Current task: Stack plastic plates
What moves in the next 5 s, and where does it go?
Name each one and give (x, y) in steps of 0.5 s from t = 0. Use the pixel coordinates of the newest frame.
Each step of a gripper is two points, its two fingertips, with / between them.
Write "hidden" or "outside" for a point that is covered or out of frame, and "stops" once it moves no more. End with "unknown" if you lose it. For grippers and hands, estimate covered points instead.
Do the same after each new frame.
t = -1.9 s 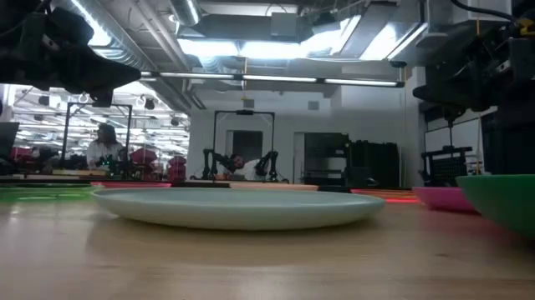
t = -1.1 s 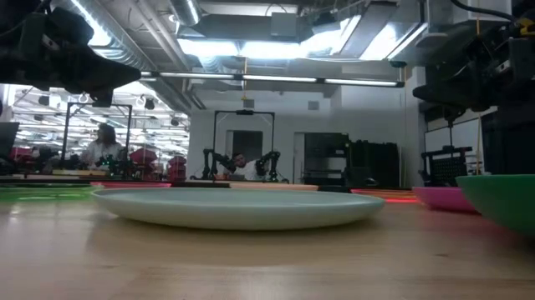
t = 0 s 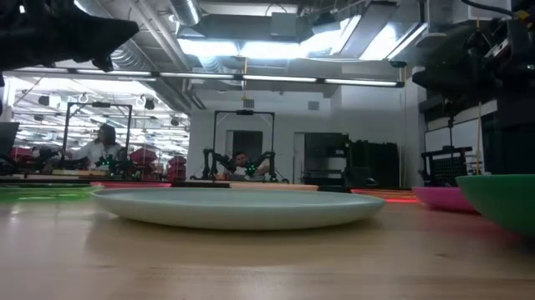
dark green plastic plate: (522, 205) (522, 205) (522, 205) (522, 205) (522, 205) (522, 205) (522, 205) (522, 205) (482, 170) (432, 127) (382, 84)
robot's left gripper: (138, 29)/(138, 28) (150, 35)/(149, 35) (159, 39)/(159, 38) (155, 37)/(154, 36) (160, 36)/(159, 35) (159, 30)/(158, 29) (159, 31)/(159, 30) (158, 24)/(157, 23) stops
robot's right gripper: (414, 79)/(414, 79) (401, 80)/(401, 80) (385, 90)/(385, 91) (383, 87)/(383, 88) (417, 84)/(417, 84) (469, 124)/(462, 129) (512, 152)/(479, 163) (523, 192)/(487, 195) (524, 207)/(513, 208) (476, 154)/(475, 154) (356, 106)/(356, 106)

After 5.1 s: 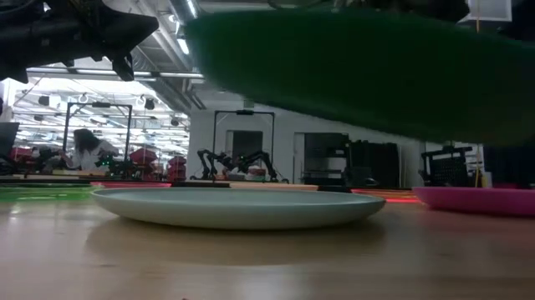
dark green plastic plate: (372, 75) (265, 119) (247, 165) (246, 173) (246, 180) stops
robot's left gripper: (158, 24)/(157, 23) (158, 24)/(157, 23) (158, 24)/(157, 23) (158, 23)/(157, 22) (157, 22)/(157, 21) (158, 22)/(157, 21) (159, 25)/(159, 24) (163, 35)/(163, 34) (171, 40)/(170, 39) (184, 44)/(184, 43) (185, 47)/(185, 46)
robot's right gripper: (343, 105)/(343, 105) (291, 122)/(291, 122) (286, 152)/(286, 152) (281, 160)/(281, 160) (283, 167)/(286, 171) (321, 126)/(323, 131) (374, 114)/(372, 118) (406, 133)/(403, 136) (408, 131)/(405, 134) (414, 134)/(410, 136) (440, 156)/(433, 156)

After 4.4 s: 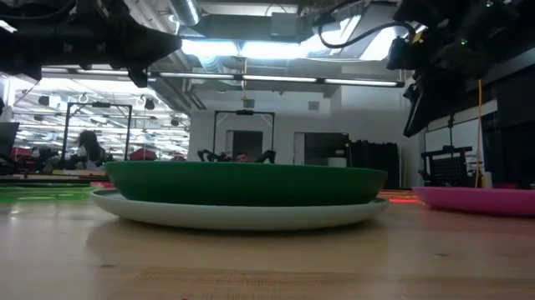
pink plastic plate: (488, 201) (488, 201) (488, 201) (488, 198) (485, 190) (479, 193) (473, 196) (471, 197) (475, 196) (477, 195) (461, 160)
robot's right gripper: (412, 133)/(408, 135) (438, 152)/(433, 153) (438, 170)/(431, 167) (442, 191)/(434, 188) (445, 201)/(437, 199) (441, 200)/(439, 199) (442, 196)/(441, 196) (438, 183)/(438, 183) (446, 182)/(446, 182) (452, 179)/(452, 179) (438, 153)/(438, 153)

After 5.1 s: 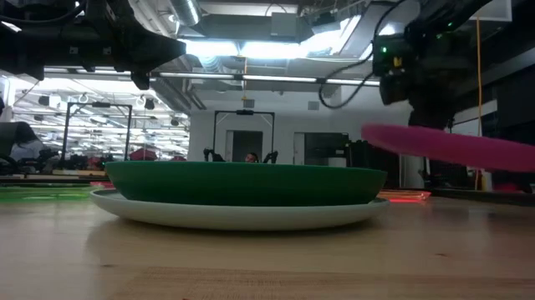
pink plastic plate: (456, 148) (359, 103) (313, 67) (276, 111) (253, 133) hidden hidden hidden hidden hidden hidden
robot's right gripper: (428, 146)/(428, 146) (365, 119)/(365, 119) (324, 100)/(324, 100) (295, 133)/(295, 133) (288, 151)/(288, 152) (289, 139)/(288, 146) (300, 149)/(299, 147) (288, 176)/(289, 173) (274, 189)/(276, 186) (280, 196)/(280, 194) (280, 179)/(280, 179)

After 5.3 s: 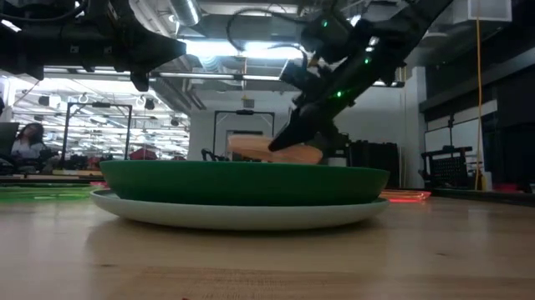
peach plastic plate: (275, 151) (263, 146) (251, 140) (239, 135) (240, 149) (240, 161) hidden hidden hidden hidden hidden
robot's right gripper: (272, 148)/(272, 148) (266, 133)/(265, 133) (274, 112)/(273, 112) (275, 129)/(274, 129) (272, 145)/(271, 145) (281, 151)/(269, 151) (296, 110)/(287, 112) (321, 117)/(314, 116) (341, 165)/(338, 163) (356, 177)/(355, 174) (361, 176)/(364, 173)

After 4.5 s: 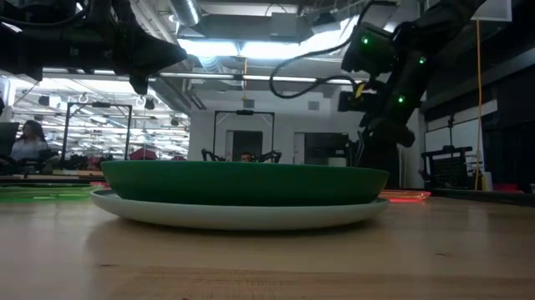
translucent orange plastic plate: (390, 196) (390, 196) (390, 196) (392, 196) (366, 182) (339, 169) (313, 156) (270, 131) (254, 127) (240, 148) (234, 156)
robot's right gripper: (356, 177)/(355, 174) (361, 176)/(364, 173) (366, 187)/(372, 182) (369, 197)/(373, 191) (372, 196)/(372, 196) (352, 183)/(352, 182) (320, 152)/(320, 152) (296, 109)/(296, 109) (293, 99)/(293, 99) (269, 134)/(269, 134) (271, 133)/(264, 136)

